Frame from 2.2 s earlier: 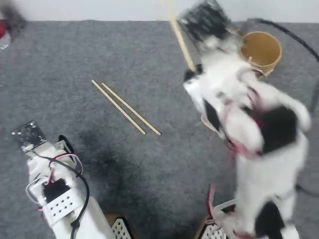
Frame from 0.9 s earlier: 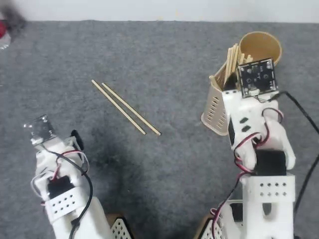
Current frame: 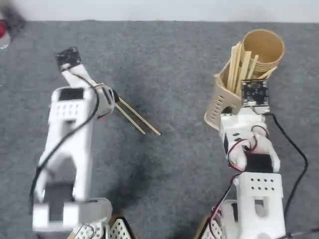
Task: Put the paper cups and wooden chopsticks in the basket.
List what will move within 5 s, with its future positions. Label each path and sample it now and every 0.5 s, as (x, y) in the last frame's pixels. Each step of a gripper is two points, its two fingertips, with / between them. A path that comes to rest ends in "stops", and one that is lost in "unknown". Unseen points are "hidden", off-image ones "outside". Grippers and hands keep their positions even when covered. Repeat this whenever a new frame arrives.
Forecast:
wooden chopstick: (243, 79) (252, 75) (251, 78) stops
wooden chopstick: (119, 107) (119, 107) (119, 107) (121, 109) (124, 113) (132, 103) (133, 103) hidden hidden hidden hidden
wooden chopstick: (131, 109) (131, 109) (131, 109) (130, 111) (127, 113) (138, 103) (137, 102) (135, 101) (134, 101) (135, 101) (137, 102)
beige perforated basket: (236, 95) (246, 92) stops
stack of brown paper cups: (262, 52) (267, 47) stops
left gripper: (91, 110)/(117, 97) (104, 110)/(128, 100) (105, 109)/(129, 99) (113, 105)/(128, 100) (122, 102)/(130, 102) (138, 88)/(144, 91) (138, 93)/(145, 96) (133, 95)/(142, 98) (129, 96)/(140, 100) stops
right gripper: (229, 107)/(260, 106) (243, 104)/(274, 107) (242, 108)/(271, 107) (244, 109)/(274, 108) (249, 107)/(279, 108) (262, 106)/(292, 110) (262, 105)/(292, 108) (260, 104)/(289, 107) (257, 104)/(286, 106) stops

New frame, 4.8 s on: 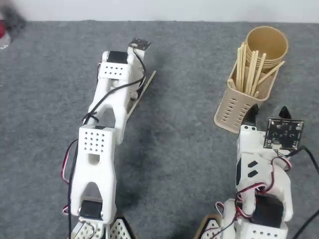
wooden chopstick: hidden hidden (136, 103) (136, 103) (138, 103) (139, 104) (144, 102) (147, 103) (146, 108) (146, 109) (148, 106)
wooden chopstick: (137, 102) (137, 102) (141, 103) (141, 103) (142, 104) (152, 106) (162, 110) (166, 112) (163, 110) (162, 110) (165, 112)
left gripper: (126, 96)/(136, 99) (130, 97)/(140, 101) (131, 99)/(142, 103) (131, 98)/(142, 102) (135, 99)/(145, 103) (134, 100)/(151, 106) (142, 102)/(161, 109) (146, 108)/(165, 119) (136, 101)/(155, 113) (131, 99)/(151, 110) (139, 105)/(159, 116)
right gripper: (256, 104)/(285, 106) (256, 104)/(285, 106) (256, 104)/(285, 106) (256, 104)/(285, 106) (256, 104)/(285, 106) (256, 104)/(285, 106) (252, 103)/(281, 104) (251, 103)/(279, 104) (251, 103)/(279, 104) (250, 104)/(278, 104) (248, 105)/(276, 106)

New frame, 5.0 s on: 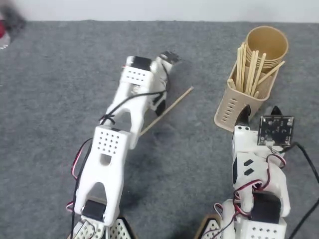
wooden chopstick: (148, 106) (149, 106) (149, 105) (149, 105) (150, 103) hidden hidden hidden (248, 110) (246, 117) (245, 118)
wooden chopstick: (165, 112) (164, 109) (160, 107) (152, 102) (154, 96) (181, 74) (213, 66) (244, 57) (276, 48) (246, 99) (215, 159)
left gripper: (139, 105)/(159, 116) (141, 101)/(159, 113) (143, 102)/(161, 112) (148, 101)/(156, 107) (154, 95)/(161, 101) (177, 71)/(183, 76) (210, 62)/(216, 66) (243, 52)/(249, 57) (275, 43)/(282, 47) (258, 51)/(279, 64) (225, 39)/(251, 49)
right gripper: (248, 105)/(276, 106) (248, 105)/(276, 106) (248, 105)/(276, 106) (243, 105)/(270, 104) (257, 109)/(287, 110) (291, 127)/(317, 139) (290, 129)/(316, 140) (289, 130)/(315, 141) stops

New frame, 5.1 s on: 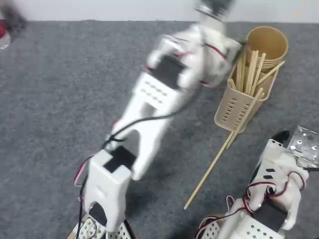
wooden chopstick: (245, 118) (245, 118) (245, 118) (245, 118) (234, 115) (231, 114) (233, 112) (240, 100) (247, 89) (256, 77) (267, 61)
left gripper: (218, 36)/(244, 44) (104, 33)/(137, 36) (85, 87)/(114, 86) (91, 108)/(117, 105) (93, 111)/(120, 108) stops
right gripper: (289, 131)/(314, 142) (275, 129)/(303, 137) (245, 111)/(275, 111) (244, 97)/(267, 97) (245, 95)/(254, 95) (242, 94)/(251, 94) (228, 91)/(239, 89) (236, 80)/(246, 79) (243, 69)/(253, 68) (251, 57)/(261, 56) (262, 41)/(273, 42)

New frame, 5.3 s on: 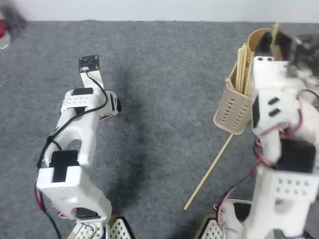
wooden chopstick: (274, 52) (269, 68) (265, 83) (260, 99) (260, 99) (260, 99) (259, 99) (258, 99) hidden hidden hidden
wooden chopstick: (209, 171) (209, 171) (209, 171) (209, 171) (209, 171) (199, 163) (186, 154) (183, 135) (219, 79) (248, 36) (249, 47)
right gripper: (268, 32)/(280, 33) (249, 78)/(262, 73) (229, 123)/(243, 112) (209, 168)/(225, 152) (219, 169)/(220, 150) (213, 164)/(211, 148) (203, 157)/(201, 145) (200, 140)/(199, 133) (226, 86)/(230, 83) (246, 46)/(254, 47) (248, 58)/(258, 59)

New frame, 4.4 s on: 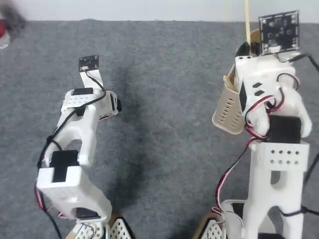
wooden chopstick: (248, 34) (249, 45) (248, 56) (232, 60) (218, 65) (209, 71) (201, 78) (196, 81) (196, 81) (196, 81) (190, 78)
left gripper: (93, 111)/(120, 108) (93, 111)/(120, 108) (93, 111)/(120, 108) (93, 111)/(120, 108) (93, 111)/(119, 108) (91, 111)/(117, 107) (89, 111)/(115, 106) (87, 112)/(113, 106) stops
right gripper: (246, 42)/(254, 43) (247, 58)/(256, 59) (250, 56)/(267, 57) (246, 54)/(266, 55) (239, 52)/(260, 52) (216, 53)/(239, 50) (194, 53)/(217, 47) (184, 61)/(203, 51) (193, 78)/(200, 66) (198, 87)/(197, 75) (192, 81)/(191, 74)

